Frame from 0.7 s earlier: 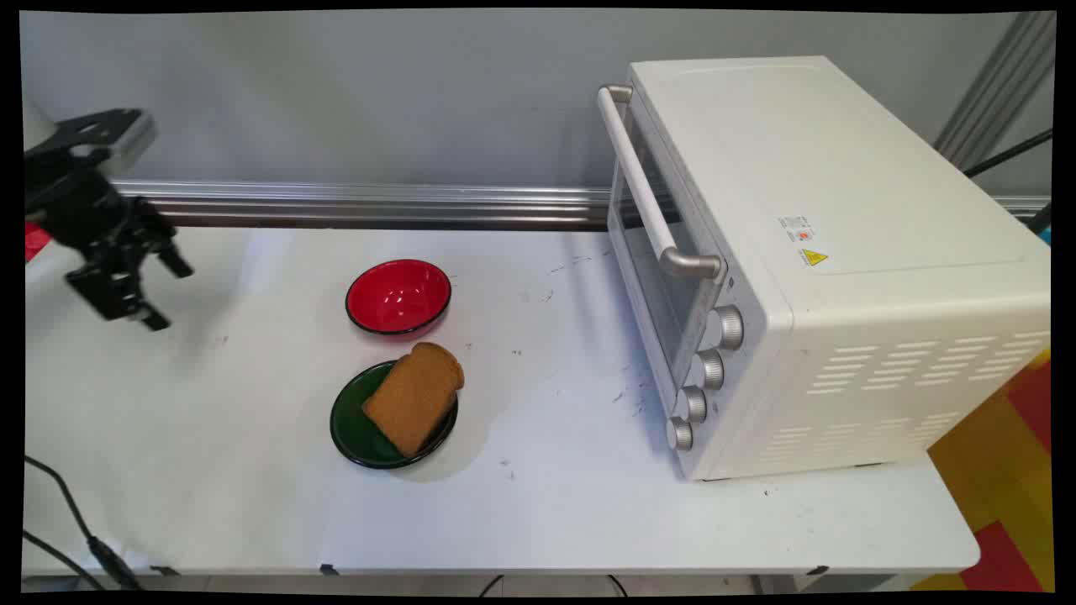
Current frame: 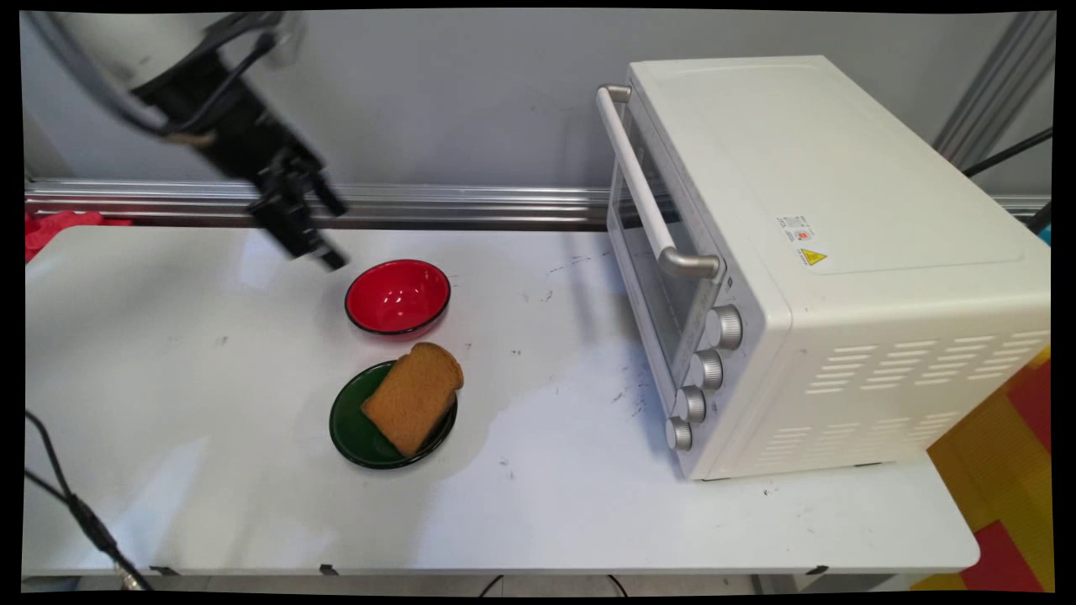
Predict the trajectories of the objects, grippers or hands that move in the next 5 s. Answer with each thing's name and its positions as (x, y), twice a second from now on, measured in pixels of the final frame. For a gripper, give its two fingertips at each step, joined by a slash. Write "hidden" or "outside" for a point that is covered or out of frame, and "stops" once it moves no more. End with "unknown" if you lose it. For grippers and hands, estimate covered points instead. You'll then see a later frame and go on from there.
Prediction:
white-framed glass oven door: (656, 239) (656, 239) (656, 239) (656, 239) (656, 239) (656, 239) (654, 239) (651, 240) (644, 242) (626, 248) (609, 253)
robot gripper: (340, 264)/(341, 212) (472, 186)/(462, 134) (562, 140)/(547, 88) (592, 128)/(576, 79) (612, 124)/(595, 81) (632, 137)/(616, 95) (641, 151)/(627, 113) (645, 164)/(632, 130) (639, 177)/(627, 148) (606, 192)/(597, 168) (573, 207)/(567, 187)

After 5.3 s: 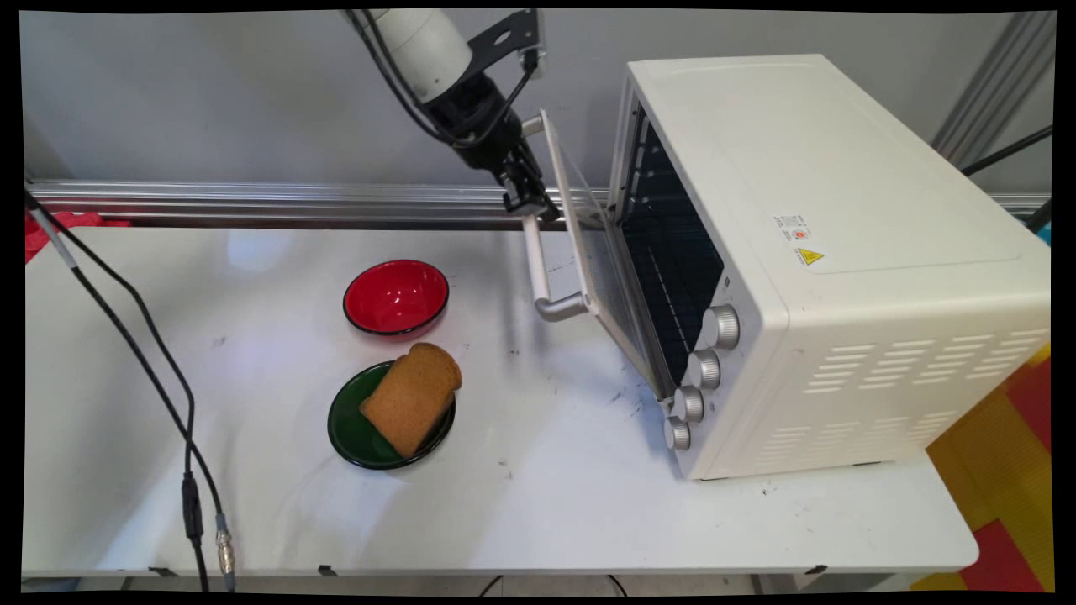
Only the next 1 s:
white-framed glass oven door: (597, 257) (580, 267) (564, 278)
robot gripper: (551, 217)/(546, 200) (527, 237)/(524, 220) (503, 258)/(501, 239)

